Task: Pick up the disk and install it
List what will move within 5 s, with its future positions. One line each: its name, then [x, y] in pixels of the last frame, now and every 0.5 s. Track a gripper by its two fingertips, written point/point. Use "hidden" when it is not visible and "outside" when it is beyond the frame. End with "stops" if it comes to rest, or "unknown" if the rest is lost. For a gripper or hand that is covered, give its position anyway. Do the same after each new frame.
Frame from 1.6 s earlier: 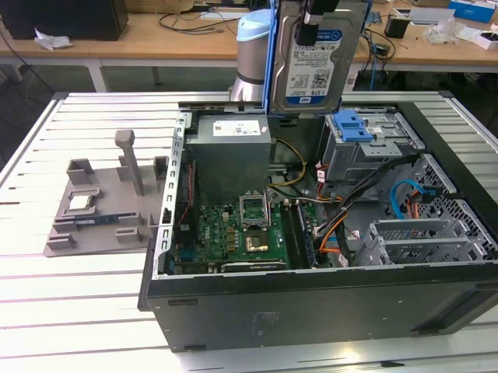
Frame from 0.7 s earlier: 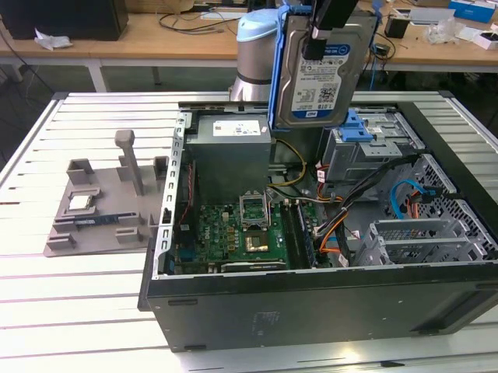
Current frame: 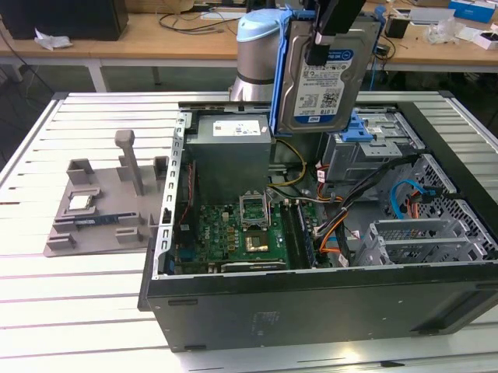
hard drive in blue caddy: [324, 74] [326, 77] [328, 80] [329, 82] [330, 86] [333, 93] [336, 102] [341, 112] [344, 120] [347, 127] [350, 132]
gripper: [314, 56]/[321, 67] [315, 59]/[322, 70] [317, 63]/[324, 74] [318, 66]/[326, 77] [319, 69]/[327, 80] [320, 74]/[328, 86] [324, 84]/[331, 96] [328, 93]/[336, 106] [331, 99]/[339, 113] [334, 107]/[343, 122] [336, 112]/[346, 127]

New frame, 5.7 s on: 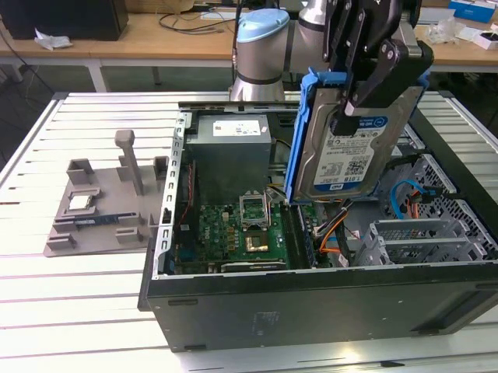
hard drive in blue caddy: [353, 141] [357, 150] [359, 156] [358, 156] [359, 158] [360, 160] [362, 163] [375, 165] [397, 168] [413, 169] [430, 170]
gripper: [340, 120]/[350, 137] [343, 128]/[354, 145] [345, 136]/[356, 154] [345, 135]/[354, 153] [345, 134]/[354, 153] [345, 135]/[355, 154] [349, 141]/[358, 160] [353, 145]/[363, 165] [380, 146]/[392, 166] [399, 147]/[412, 167] [417, 148]/[430, 168]

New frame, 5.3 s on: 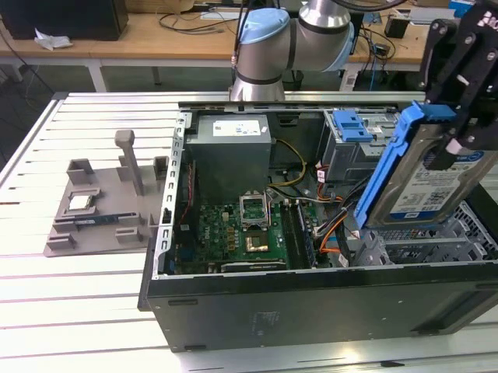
hard drive in blue caddy: [440, 170] [448, 171] [456, 171] [464, 171] [472, 172] [474, 172] [475, 173] [475, 173] [475, 174] [470, 180] [463, 187]
gripper: [426, 148]/[440, 167] [443, 148]/[458, 167] [454, 148]/[470, 168] [458, 148]/[473, 167] [459, 148]/[474, 168] [460, 149]/[475, 169] [462, 150]/[476, 169] [462, 150]/[476, 169] [462, 150]/[476, 169] [458, 154]/[472, 174] [451, 163]/[465, 183]

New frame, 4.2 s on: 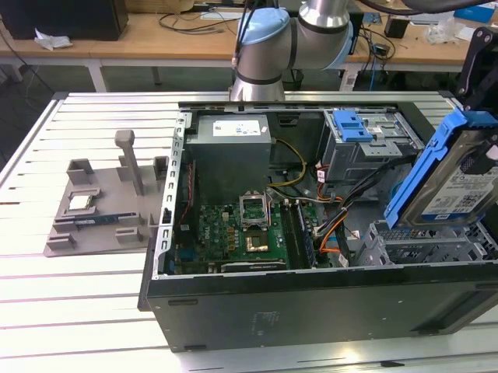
hard drive in blue caddy: [475, 175] [467, 183] [461, 190] [455, 197] [448, 205] [442, 212] [438, 217] [436, 219] [432, 225] [426, 231] [421, 237]
gripper: [461, 151]/[475, 171] [456, 157]/[470, 176] [448, 167]/[462, 186] [443, 174]/[456, 193] [437, 182]/[449, 202] [433, 189]/[444, 208] [428, 195]/[439, 214] [427, 196]/[438, 215] [426, 194]/[440, 218] stops

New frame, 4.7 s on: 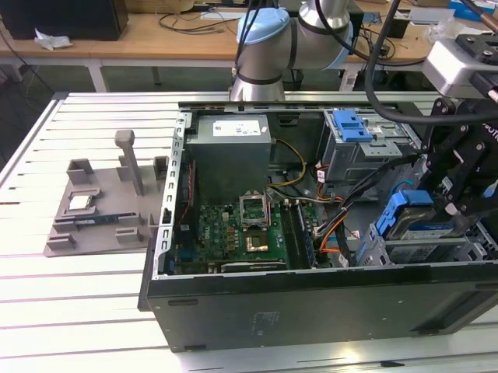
hard drive in blue caddy: [424, 234] [419, 240] [414, 245] [410, 251] stops
gripper: [426, 194]/[439, 218] [429, 191]/[444, 215] [431, 185]/[446, 209] [431, 187]/[440, 201] [429, 187]/[430, 187] [444, 187]/[444, 187] [450, 186]/[451, 187] [450, 186]/[451, 187] [454, 186]/[454, 187] [459, 186]/[459, 187] [458, 185]/[461, 189]

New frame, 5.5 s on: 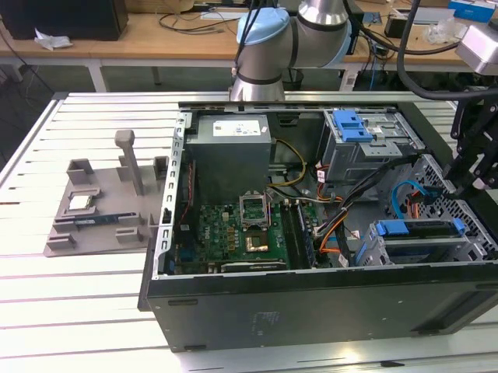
gripper: [454, 179]/[465, 196] [453, 179]/[464, 196] [445, 179]/[456, 194] [437, 180]/[447, 195] [433, 183]/[443, 198] [434, 186]/[444, 201] [434, 186]/[443, 201] [437, 192]/[440, 195] [437, 192]/[440, 196] [440, 195]/[443, 199] [447, 205]/[449, 210]

